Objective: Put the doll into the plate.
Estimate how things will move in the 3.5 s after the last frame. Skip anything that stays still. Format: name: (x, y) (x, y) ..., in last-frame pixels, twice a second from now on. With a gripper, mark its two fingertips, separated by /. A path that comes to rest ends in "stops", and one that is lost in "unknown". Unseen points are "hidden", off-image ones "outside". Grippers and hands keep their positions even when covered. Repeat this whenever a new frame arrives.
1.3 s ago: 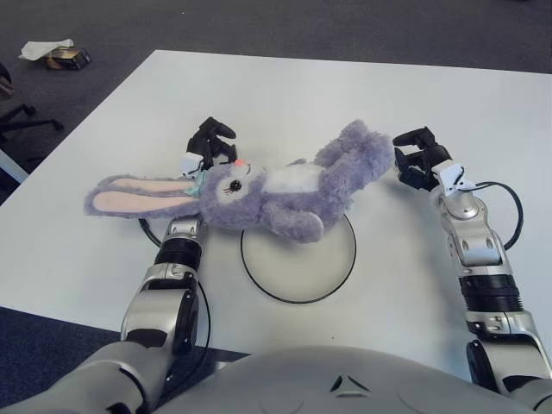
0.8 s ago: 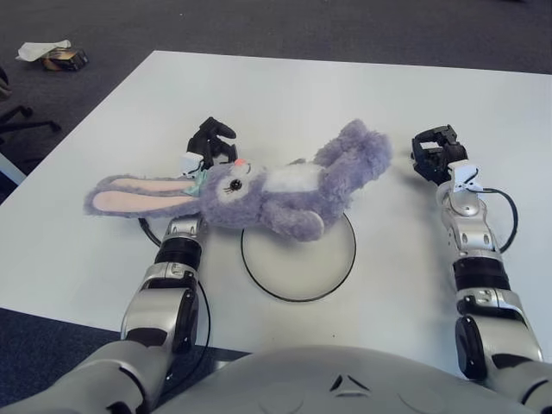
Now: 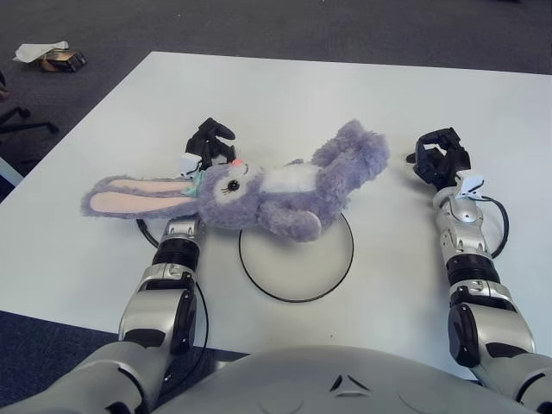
right gripper: (419, 145)/(418, 141) (413, 145)/(417, 141) (406, 150)/(412, 145) (403, 154)/(408, 147) (402, 156)/(405, 149) stops

